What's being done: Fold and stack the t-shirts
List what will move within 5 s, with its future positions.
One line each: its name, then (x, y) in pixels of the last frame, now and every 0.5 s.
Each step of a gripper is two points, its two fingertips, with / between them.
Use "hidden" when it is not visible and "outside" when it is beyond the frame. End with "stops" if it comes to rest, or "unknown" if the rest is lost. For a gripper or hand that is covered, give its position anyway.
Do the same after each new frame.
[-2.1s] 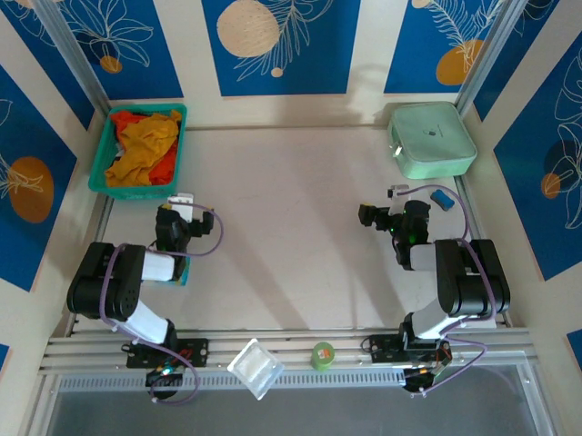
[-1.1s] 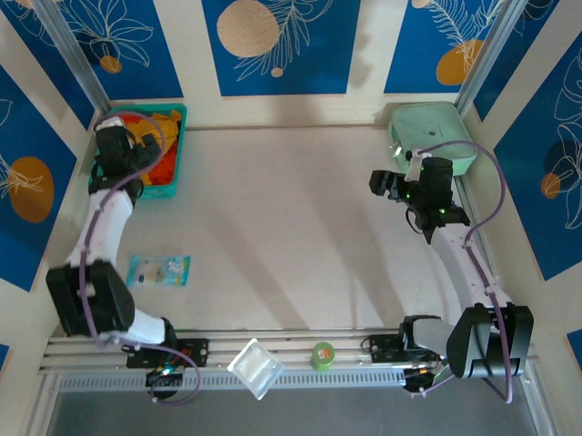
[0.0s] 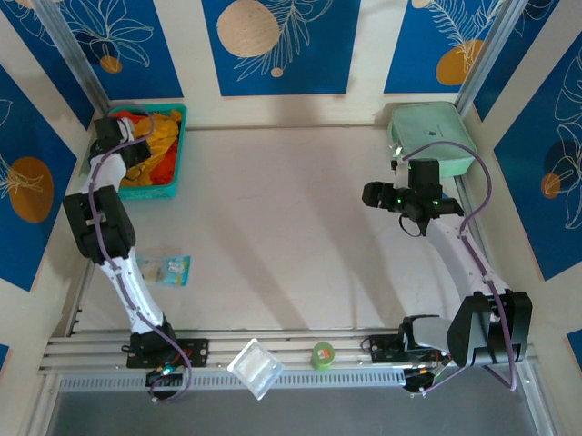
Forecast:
mustard yellow t-shirt: (144, 150) (172, 172) (200, 195) (224, 214) (231, 223) (239, 231) (251, 218) (265, 200) (273, 191) (275, 197) (273, 200)
robot's left gripper: (146, 151)/(147, 150) (125, 97)/(126, 97) (204, 148)/(205, 148) (278, 226)/(279, 226) (267, 237)/(296, 240) (212, 252)/(230, 249) (226, 250)/(235, 247) (258, 234)/(259, 234) (264, 216)/(283, 214) (240, 221)/(259, 220) (235, 228)/(252, 229)
robot's right gripper: (369, 193)/(392, 196) (370, 190)/(393, 192) (374, 188)/(397, 191) (380, 192)/(403, 198) (345, 209)/(363, 217) (279, 223)/(296, 225) (278, 217)/(279, 217) (294, 141)/(294, 141) (299, 147)/(299, 147) (361, 148)/(361, 148) (334, 170)/(362, 176)

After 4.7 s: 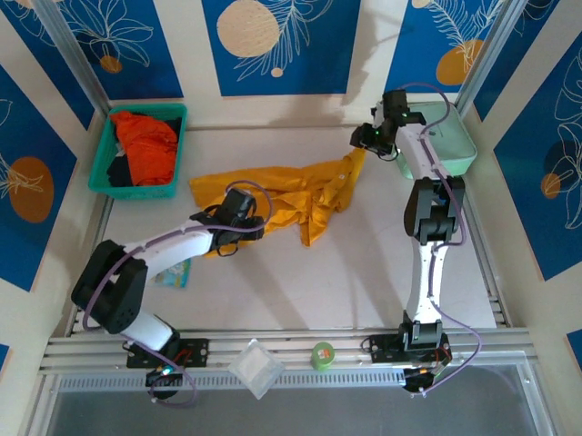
mustard yellow t-shirt: (276, 200) (272, 201) (272, 201) (288, 204) (302, 209) (300, 210) (300, 210) (301, 213) (303, 217) stops
robot's left gripper: (239, 226)/(257, 226) (230, 229)/(248, 230) (230, 238)/(237, 238) (225, 233)/(225, 233) (213, 222)/(224, 223) (194, 219)/(223, 220) (188, 223)/(218, 223) (186, 228)/(207, 228) (197, 265)/(201, 264) (197, 268)/(199, 268) (191, 238)/(193, 238)
robot's right gripper: (354, 144)/(367, 148) (313, 177)/(343, 182) (328, 187)/(335, 188) (379, 192)/(380, 192) (395, 215)/(416, 223) (332, 251)/(349, 254) (317, 262)/(323, 262) (341, 258)/(341, 258) (370, 290)/(370, 290) (371, 281)/(372, 281) (390, 266)/(390, 266)

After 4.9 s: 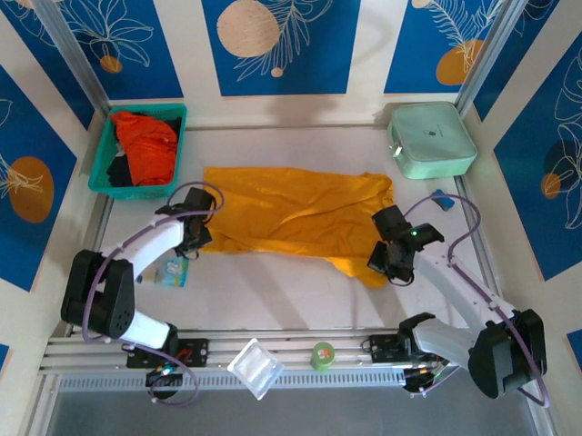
robot's left gripper: (189, 245)/(191, 244) (192, 236)/(207, 231) (199, 236)/(211, 233) (203, 228)/(204, 228) (200, 237)/(210, 234) (206, 235)/(207, 235) (200, 233)/(210, 231) (203, 233)/(212, 230) (206, 232)/(206, 232) (208, 234)/(215, 231) (224, 243)/(243, 237)

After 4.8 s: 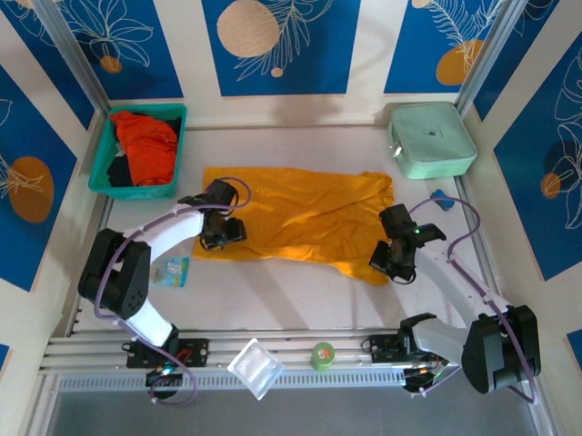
mustard yellow t-shirt: (298, 220) (299, 219) (299, 219) (299, 219) (293, 226) stops
robot's left gripper: (221, 242)/(239, 237) (230, 245)/(248, 240) (238, 240)/(239, 240) (236, 239)/(237, 239) (225, 275)/(226, 275) (199, 286)/(215, 279) (227, 268)/(243, 267) (224, 262)/(235, 262) (224, 263)/(232, 263) (223, 263)/(224, 263) (188, 279)/(189, 279)
robot's right gripper: (384, 269)/(385, 269) (396, 265)/(396, 265) (396, 264)/(396, 264) (396, 263)/(396, 263) (391, 259)/(391, 259) (388, 259)/(388, 259) (388, 259)/(388, 259) (388, 259)/(388, 259) (388, 260)/(388, 260) (388, 260)/(388, 260) (394, 258)/(394, 258)

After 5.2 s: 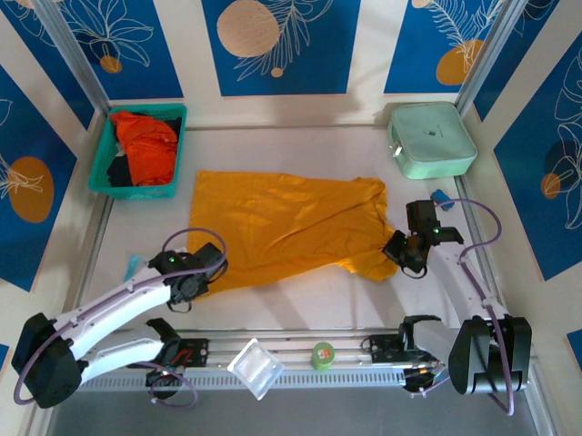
mustard yellow t-shirt: (288, 230) (290, 232) (290, 233) (290, 234) (292, 234) (297, 231) (301, 229) (300, 225) (298, 222) stops
robot's left gripper: (177, 289)/(188, 285) (192, 267)/(210, 263) (222, 234)/(237, 233) (216, 226)/(231, 225) (223, 231)/(238, 232) (224, 253)/(238, 253) (229, 247)/(243, 247) (231, 240)/(244, 241) (229, 230)/(249, 232) (226, 236)/(246, 238) (227, 236)/(246, 238)
robot's right gripper: (394, 257)/(394, 257) (401, 258)/(401, 258) (388, 262)/(388, 262) (365, 284)/(379, 291) (374, 220)/(380, 223) (374, 215)/(374, 215) (383, 194)/(383, 194) (370, 189)/(375, 190) (359, 242)/(369, 243) (356, 258)/(366, 258) (359, 255)/(359, 255)

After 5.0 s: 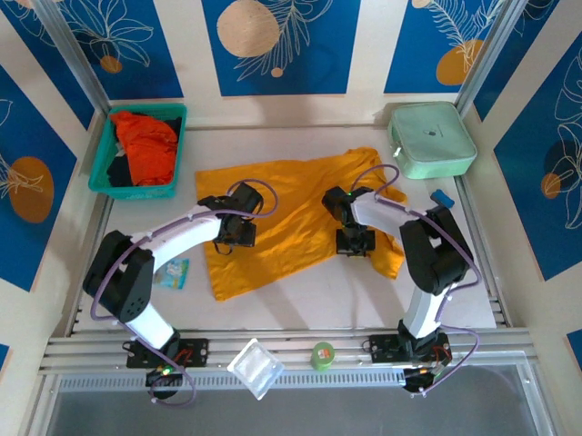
robot's left gripper: (227, 236)/(246, 238) (228, 239)/(248, 242) (229, 241)/(248, 244) (231, 249)/(247, 250) (228, 251)/(244, 251) stops
robot's right gripper: (359, 255)/(360, 255) (336, 253)/(352, 255) (358, 244)/(370, 249) (369, 248)/(378, 252) (368, 247)/(368, 247) (408, 229)/(412, 229) (382, 241)/(396, 237) (360, 271)/(370, 271) (363, 267)/(371, 267) (365, 266)/(365, 266) (342, 269)/(354, 270)

